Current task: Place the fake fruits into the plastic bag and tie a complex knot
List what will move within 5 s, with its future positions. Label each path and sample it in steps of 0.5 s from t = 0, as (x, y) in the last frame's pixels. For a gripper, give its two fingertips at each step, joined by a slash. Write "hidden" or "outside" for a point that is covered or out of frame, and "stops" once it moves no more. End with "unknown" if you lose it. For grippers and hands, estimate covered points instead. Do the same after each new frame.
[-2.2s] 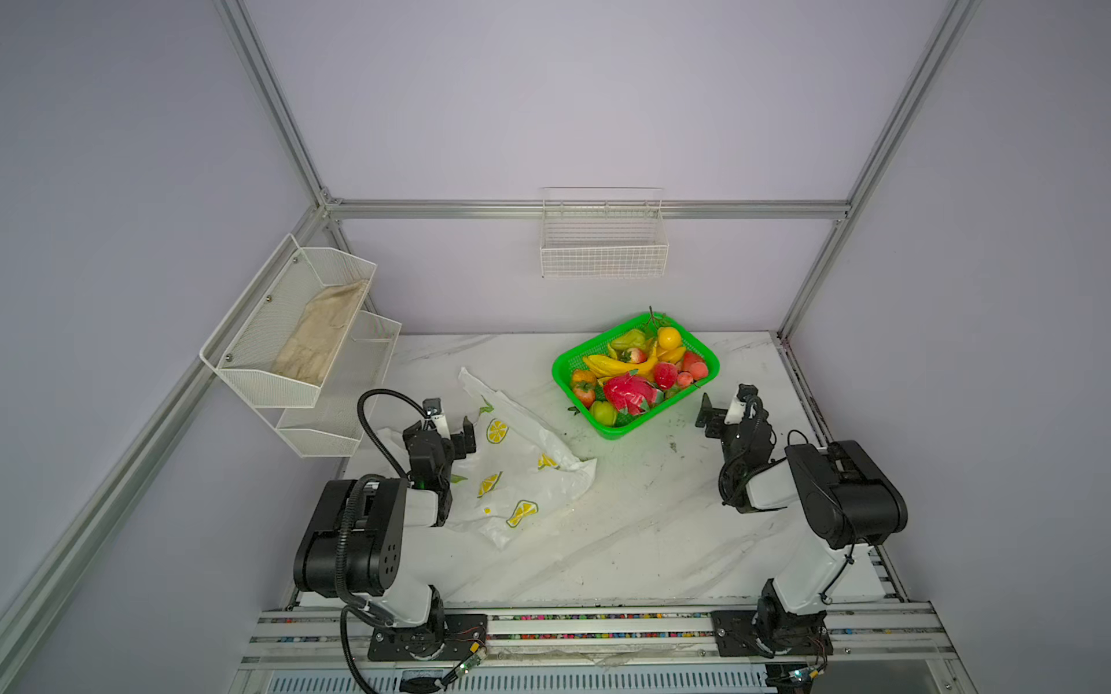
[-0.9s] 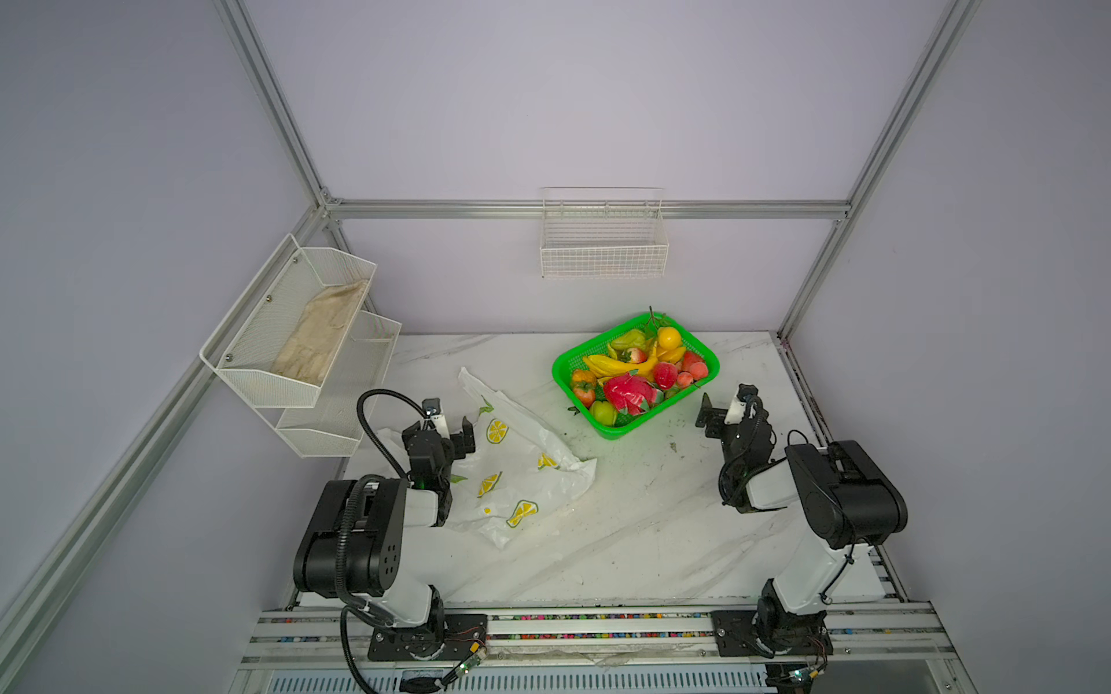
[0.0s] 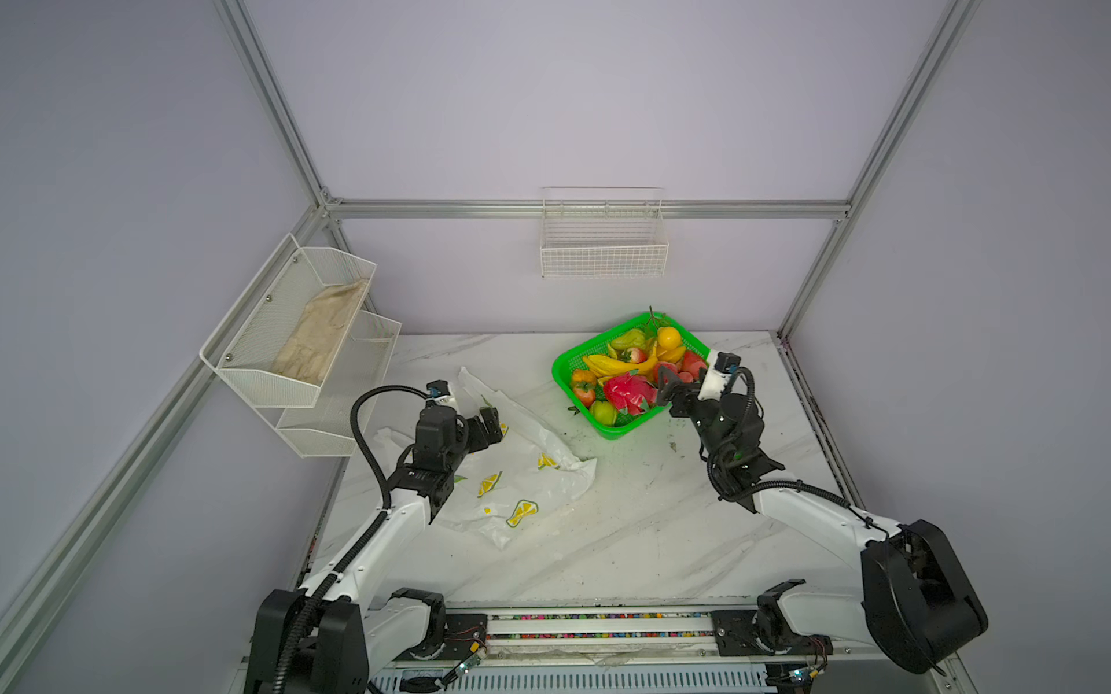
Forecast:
white plastic bag with lemon print: (505, 468) (504, 468) (502, 467) (493, 431) (490, 412) (483, 447) (455, 493) (455, 493) (456, 491) (472, 471) (488, 459)
robot's left gripper: (453, 423)/(493, 411) (456, 416)/(491, 402) (476, 389)/(497, 381) (490, 373)/(490, 373) (533, 313)/(533, 313) (567, 443)/(568, 444) (506, 451)/(547, 464) (481, 462)/(516, 470) (492, 469)/(506, 472) (509, 419)/(510, 419) (516, 417)/(517, 417)
robot's right gripper: (665, 367)/(703, 367) (617, 400)/(652, 392) (620, 400)/(657, 392) (623, 401)/(661, 393) (660, 365)/(707, 361) (667, 354)/(715, 351) (648, 384)/(690, 376) (644, 393)/(686, 384) (644, 395)/(685, 386) (620, 431)/(650, 417) (580, 469)/(606, 452)

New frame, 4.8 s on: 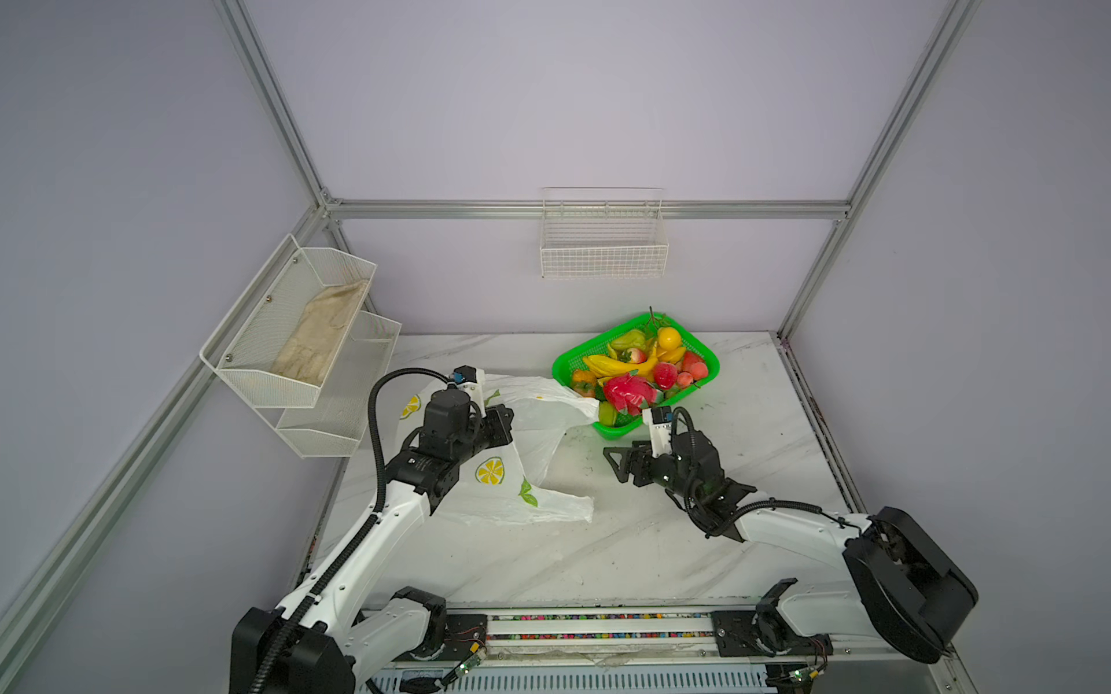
robot's left gripper: (511, 412)/(512, 412) (519, 421)/(519, 421) (515, 433)/(518, 433) (511, 451)/(535, 453) (502, 454)/(532, 457) (515, 453)/(516, 453) (511, 431)/(511, 431) (518, 429)/(519, 429) stops
robot's right gripper: (604, 452)/(630, 442) (577, 456)/(601, 437) (581, 421)/(581, 421) (569, 420)/(569, 420) (569, 418)/(569, 418) (571, 414)/(572, 414) (561, 402)/(587, 388) (623, 376)/(660, 363) (641, 399)/(668, 393) (628, 407)/(650, 402) (633, 408)/(644, 405)

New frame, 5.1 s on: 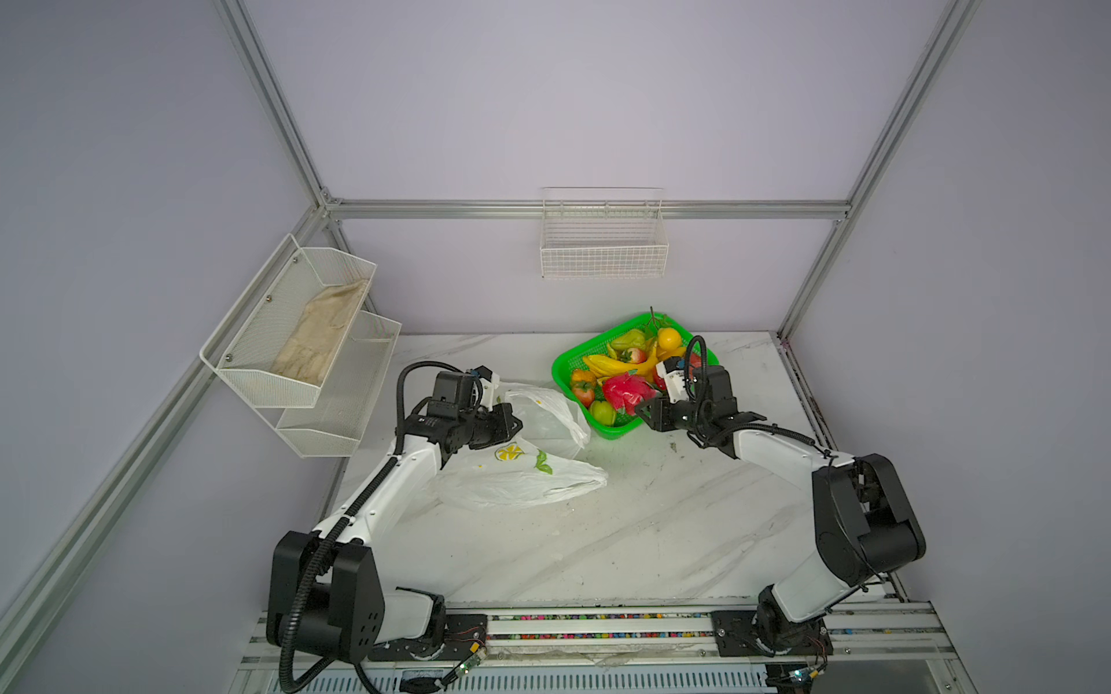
pink dragon fruit: (627, 392) (623, 392) (622, 392) (620, 392) (620, 392) hidden hidden hidden (635, 370) (632, 432) (602, 470)
robot's right gripper: (633, 408)/(643, 405) (635, 408)/(639, 407) (633, 407)/(641, 404) (599, 407)/(632, 381) (601, 407)/(629, 378) (604, 401)/(630, 372) (608, 393)/(633, 365) (601, 389)/(627, 364) (617, 374)/(647, 354) (621, 431)/(645, 410) (589, 472)/(604, 449)

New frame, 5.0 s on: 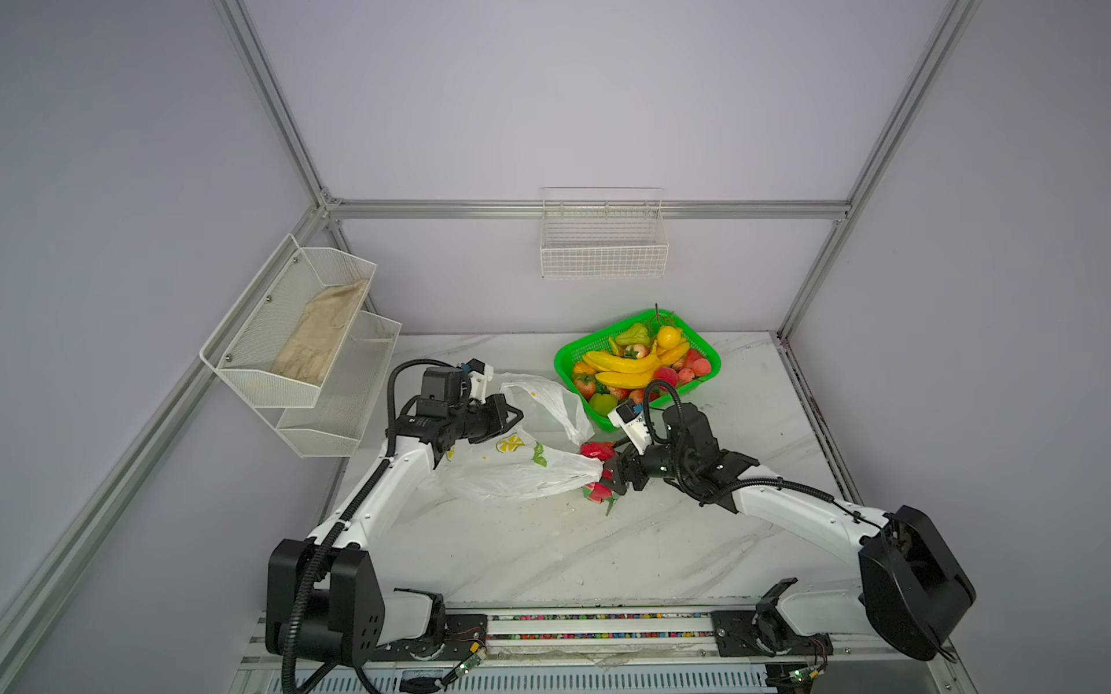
white plastic bag with lemon print: (510, 439) (526, 439) (528, 432) (528, 429) (528, 425) (530, 425) (530, 425) (541, 426) (555, 427) (561, 450) (560, 474)
pink dragon fruit: (602, 470) (580, 434) (581, 422) (580, 415) (582, 398) (586, 400) (591, 399) (591, 412) (590, 429) stops
robot's left gripper: (522, 415)/(522, 414) (533, 419)/(534, 419) (532, 415)/(533, 416) (533, 413)/(533, 413) (537, 413)/(537, 413) (536, 412)/(536, 412) (534, 411)/(535, 411) (545, 412)/(546, 412) (565, 419)/(565, 419) (587, 445)/(587, 445) (587, 441)/(588, 441)
robot's right gripper: (589, 472)/(604, 449) (572, 439)/(586, 416) (577, 421)/(587, 403) (578, 409)/(583, 395) (583, 387)/(590, 377) (592, 399)/(597, 389) (597, 396)/(595, 386) (596, 391)/(604, 382) (588, 427)/(603, 409) (585, 429)/(607, 424) (574, 437)/(595, 438)

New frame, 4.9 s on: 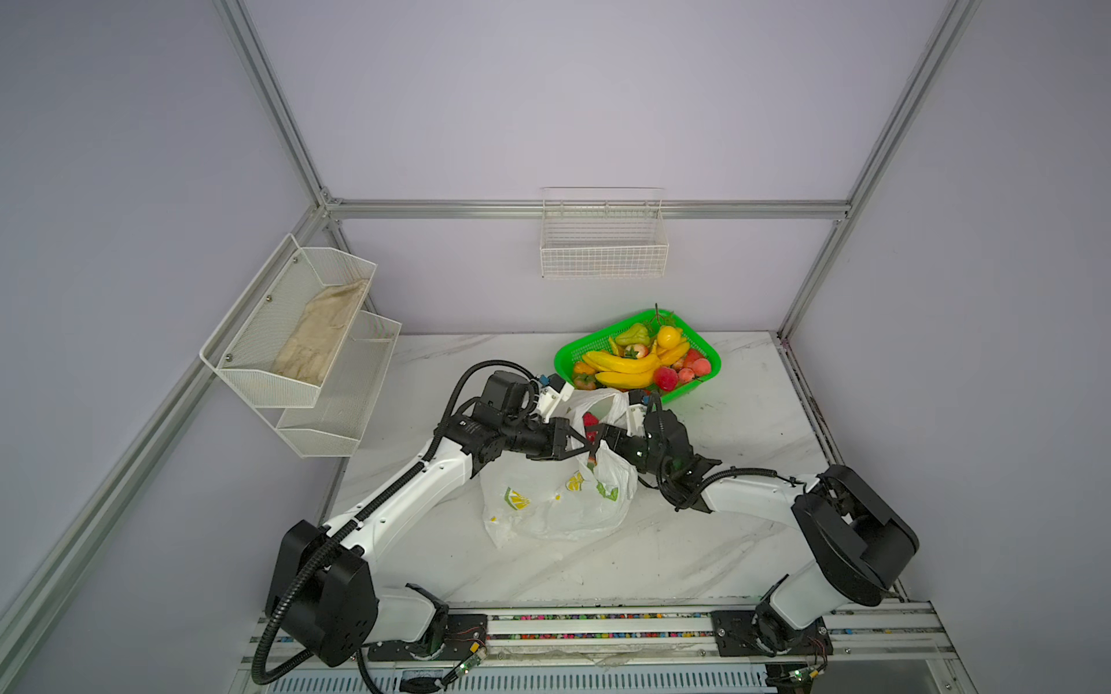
white plastic bag with lemon print: (561, 475) (557, 470) (554, 468) (549, 465) (550, 464) (550, 463) (550, 462) (543, 449) (533, 433) stops
pink dragon fruit: (592, 435) (587, 444) (580, 448) (576, 451) (571, 451) (568, 451) (568, 451) hidden (540, 442) hidden (542, 442)
robot's left gripper: (590, 446)/(590, 446) (575, 422)/(576, 422) (565, 415)/(566, 415) (559, 412)/(560, 412) (557, 411)/(557, 411) (556, 409)/(556, 409) (554, 409)/(555, 409) (531, 395)/(531, 395) (488, 379)/(489, 378) (493, 383)/(494, 383) (499, 380)/(499, 380)
robot's right gripper: (575, 434)/(597, 435) (572, 445)/(592, 443) (579, 447)/(604, 437) (590, 453)/(611, 434) (623, 462)/(640, 449) (636, 461)/(654, 456) (618, 467)/(623, 466) (604, 448)/(605, 448) (579, 409)/(579, 409) (603, 394)/(625, 386) (651, 364)/(688, 360)

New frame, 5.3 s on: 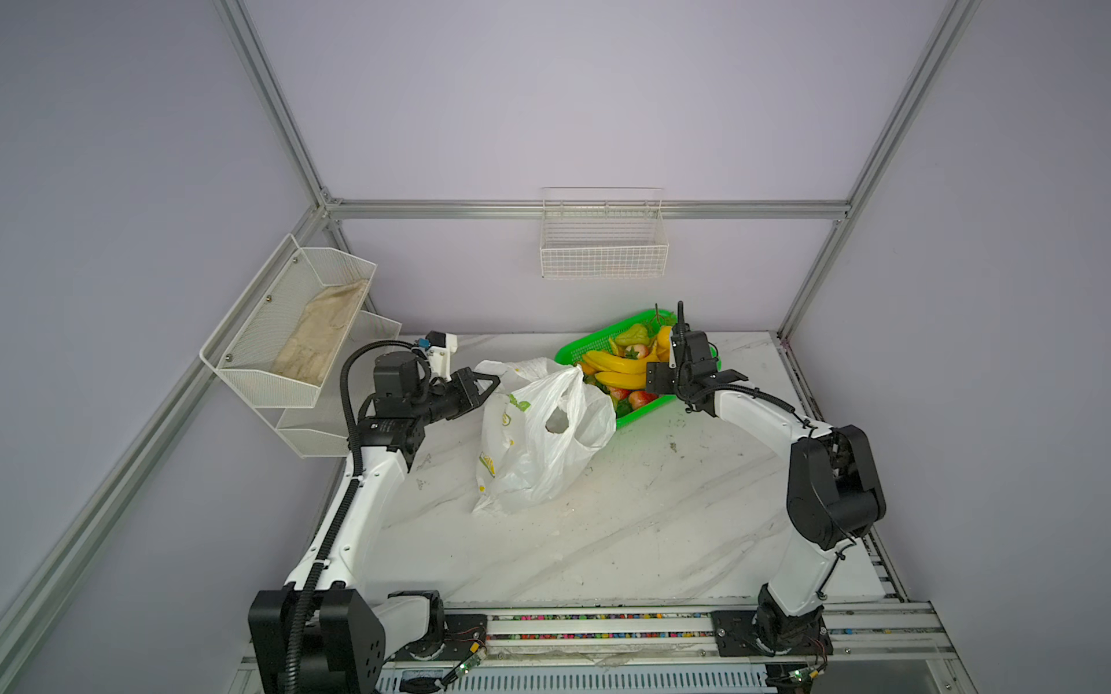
small red fruit: hidden hidden (663, 371) (644, 395) (606, 429) (571, 423) hidden hidden (559, 449) hidden hidden
robot's right gripper: (648, 373)/(682, 370) (645, 374)/(675, 370) (646, 371)/(666, 368) (640, 385)/(656, 377) (595, 433)/(604, 416) (548, 421)/(560, 408) (532, 431)/(548, 420) (538, 435)/(561, 419) (556, 438)/(573, 415) (606, 414)/(622, 394) (674, 353)/(704, 352)

